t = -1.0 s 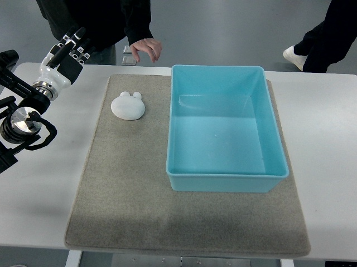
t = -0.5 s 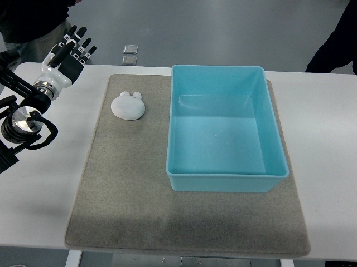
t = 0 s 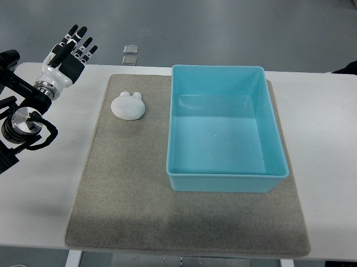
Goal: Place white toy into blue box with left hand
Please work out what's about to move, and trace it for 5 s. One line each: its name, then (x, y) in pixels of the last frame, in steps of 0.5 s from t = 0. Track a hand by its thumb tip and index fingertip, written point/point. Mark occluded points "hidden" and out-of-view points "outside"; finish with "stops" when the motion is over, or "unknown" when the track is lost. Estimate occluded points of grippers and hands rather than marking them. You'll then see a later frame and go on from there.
white plush toy: (128, 107) (128, 107) (128, 107) (128, 107) (128, 107) (128, 107) (128, 107) (128, 107) (127, 109) (139, 82) (182, 96)
left robot hand: (85, 28)/(76, 26) (87, 25)/(79, 22) (95, 22)/(87, 16) (112, 55)/(108, 32) (130, 104)/(135, 59) (123, 116)/(137, 73) (121, 123)/(138, 86) (121, 120)/(136, 95) (124, 118)/(134, 103) (137, 87)/(145, 74) (179, 100)/(190, 87)

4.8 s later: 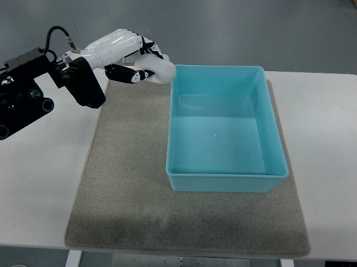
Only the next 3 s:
white plush toy: (156, 68) (213, 129) (226, 136) (225, 139) (223, 143) stops
left robot hand: (154, 73)/(163, 58) (209, 133)/(222, 121) (209, 145)/(240, 107) (169, 103)/(182, 76) (128, 60)/(123, 45) (100, 34)/(85, 28) (92, 35)/(79, 33)

